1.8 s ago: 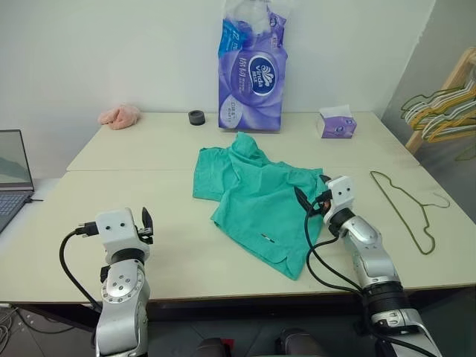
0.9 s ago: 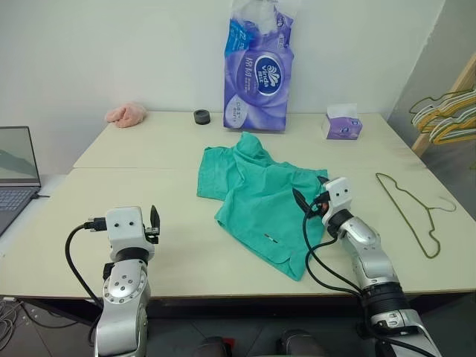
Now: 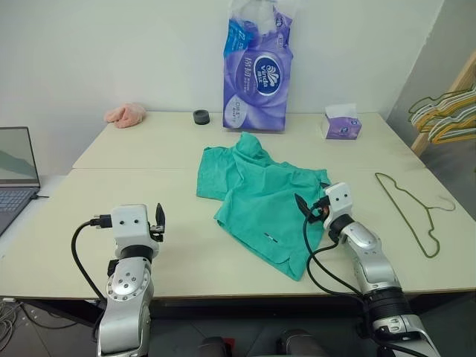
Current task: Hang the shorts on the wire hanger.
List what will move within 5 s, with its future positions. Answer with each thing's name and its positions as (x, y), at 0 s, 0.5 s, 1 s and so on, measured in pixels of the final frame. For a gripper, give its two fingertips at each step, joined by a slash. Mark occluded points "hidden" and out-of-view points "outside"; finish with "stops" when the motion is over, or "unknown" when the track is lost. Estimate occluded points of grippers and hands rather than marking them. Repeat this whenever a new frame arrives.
green shorts: (265, 203) (267, 203) (253, 202) (241, 201) (229, 196) (218, 199) (209, 197) (206, 198) (208, 198) stops
olive green wire hanger: (416, 211) (419, 212) (398, 201) (382, 193) (380, 192) (383, 193) (384, 193) (385, 194) stops
left gripper: (135, 205)/(159, 202) (163, 199)/(189, 201) (222, 223)/(243, 240) (266, 243)/(278, 265) (219, 236)/(222, 239) (184, 226)/(187, 228) (162, 222)/(164, 224) (157, 221)/(159, 223) (164, 226)/(168, 234) (172, 232)/(177, 245) (176, 240)/(180, 252)
right gripper: (295, 193)/(321, 182) (294, 196)/(318, 182) (310, 219)/(326, 196) (320, 235)/(330, 205) (314, 223)/(321, 193) (286, 214)/(287, 184) (273, 201)/(273, 185) (260, 199)/(260, 195) (264, 201)/(264, 196) (268, 204)/(269, 197) (271, 207)/(273, 200)

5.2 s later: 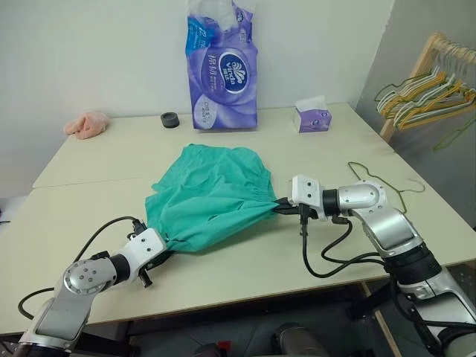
green shorts: (210, 199) (223, 193) (238, 185) (216, 90) (230, 176) (230, 214) (230, 227) (230, 239) (233, 239) (223, 244) (224, 244)
olive green wire hanger: (389, 196) (390, 194) (391, 193) (382, 185) (383, 190) (394, 197) (395, 198) (396, 198) (401, 201) (385, 192) (382, 193)
left gripper: (173, 247)/(175, 250) (172, 210)/(175, 213) (174, 166)/(176, 169) outside (192, 226)/(192, 230) (186, 259)/(185, 269) (186, 259)/(183, 288) (191, 248)/(190, 292) (219, 186)/(234, 218) (247, 193)/(255, 231) (250, 196)/(254, 236)
right gripper: (271, 210)/(273, 202) (275, 188)/(277, 182) (281, 157)/(282, 154) (258, 78)/(258, 73) (276, 194)/(276, 190) (292, 242)/(289, 233) (299, 262)/(287, 237) (299, 266)/(283, 226) (336, 174)/(359, 160) (382, 190)/(407, 185) (386, 199)/(397, 195)

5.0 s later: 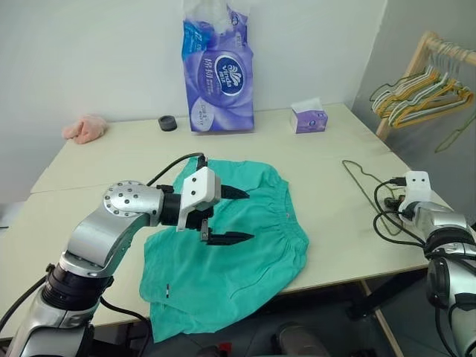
olive green wire hanger: (382, 193) (362, 192) (297, 162) (245, 185) (231, 192) (231, 194) (231, 198) (235, 208) (237, 214) (247, 217) (285, 211)
left gripper: (250, 196)/(254, 236) (215, 176)/(227, 209) (166, 150)/(187, 172) (184, 185)/(200, 204) (198, 217)/(209, 240) (203, 229)/(206, 236) (201, 234)/(202, 238) (199, 239)/(200, 243) (200, 241)/(202, 245) (201, 239)/(203, 245) (194, 228)/(201, 243)
right gripper: (386, 199)/(396, 196) (368, 200)/(370, 196) (315, 153)/(317, 150) (265, 167)/(265, 164) (251, 170)/(251, 167) (250, 173)/(250, 169) (272, 187)/(273, 159) (288, 204)/(287, 174) (285, 215)/(284, 200) (290, 223)/(289, 219) (316, 232)/(316, 229)

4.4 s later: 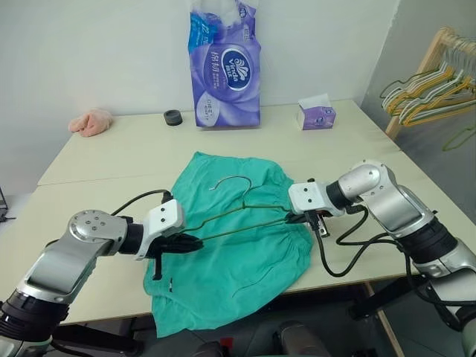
olive green wire hanger: (239, 218) (277, 212) (315, 207) (346, 205) (346, 206) (345, 207) (344, 210) (345, 205) (346, 200) (345, 200) (340, 213)
left gripper: (202, 242)/(204, 245) (196, 230)/(202, 243) (189, 219)/(200, 241) (186, 212)/(199, 242) (190, 216)/(203, 248) (195, 219)/(206, 253) (199, 222)/(208, 257) stops
right gripper: (285, 222)/(284, 217) (311, 231)/(311, 227) (337, 240)/(338, 237) (358, 250)/(359, 248) (357, 251)/(358, 249) (356, 252)/(357, 250) (353, 254)/(354, 252) (354, 249)/(355, 246) (355, 243)/(356, 241) (356, 244)/(356, 242) (353, 258)/(354, 256)

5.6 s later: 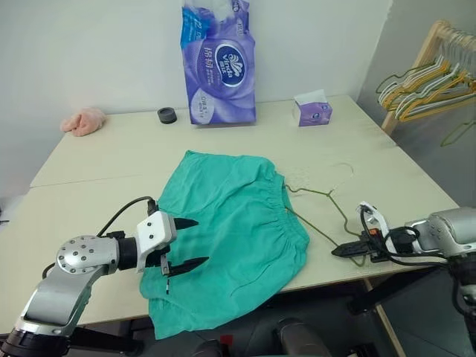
green shorts: (224, 239) (225, 239) (225, 233) (218, 237) (213, 248) (212, 246) (211, 247) (213, 248) (212, 248) (214, 247) (221, 245)
olive green wire hanger: (320, 212) (300, 199) (294, 178) (269, 178) (251, 190) (248, 192) (250, 193) (252, 196) (249, 197) (248, 194) (244, 186)
left gripper: (199, 222)/(209, 257) (202, 221)/(213, 256) (186, 169)/(207, 196) (175, 129)/(194, 162) (212, 172)/(210, 207) (203, 184)/(207, 210) (210, 205)/(212, 208) (210, 211)/(211, 214) (207, 212)/(209, 216) (206, 209)/(208, 212) (201, 208)/(202, 211)
right gripper: (331, 254)/(332, 251) (307, 237)/(308, 234) (303, 218)/(303, 216) (291, 218)/(292, 214) (286, 222)/(287, 217) (284, 221)/(285, 217) (290, 216)/(291, 213) (308, 233)/(307, 207) (292, 252)/(297, 221) (279, 245)/(287, 227) (289, 232)/(292, 229)

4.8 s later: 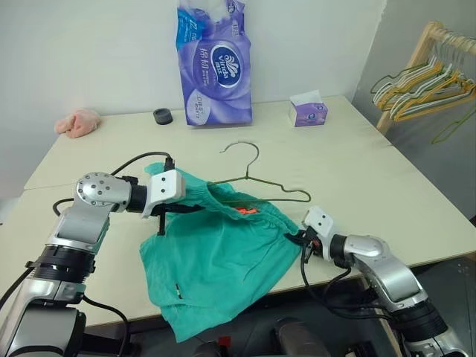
green shorts: (216, 245) (230, 245) (231, 246) (233, 248) (236, 247) (236, 247) (233, 248) (234, 247) (241, 244) (251, 243) (259, 242)
olive green wire hanger: (246, 188) (239, 184) (236, 197) (233, 210) (236, 212) (238, 214) (238, 215) (241, 208) (248, 203) (258, 204) (265, 206)
left gripper: (204, 205)/(205, 208) (196, 212)/(198, 216) (191, 217)/(192, 221) (186, 223)/(187, 226) (189, 222)/(190, 226) (191, 224)/(192, 228) (191, 225)/(193, 229) (193, 218)/(195, 222) (192, 206)/(194, 214) (191, 196)/(195, 215) (193, 189)/(196, 210)
right gripper: (284, 235)/(288, 232) (296, 228)/(297, 225) (293, 226)/(295, 223) (291, 225)/(292, 222) (282, 234)/(286, 216) (281, 242)/(286, 212) (272, 241)/(275, 218) (271, 231)/(272, 222) (279, 228)/(280, 223) (289, 230)/(290, 225) (297, 232)/(299, 227)

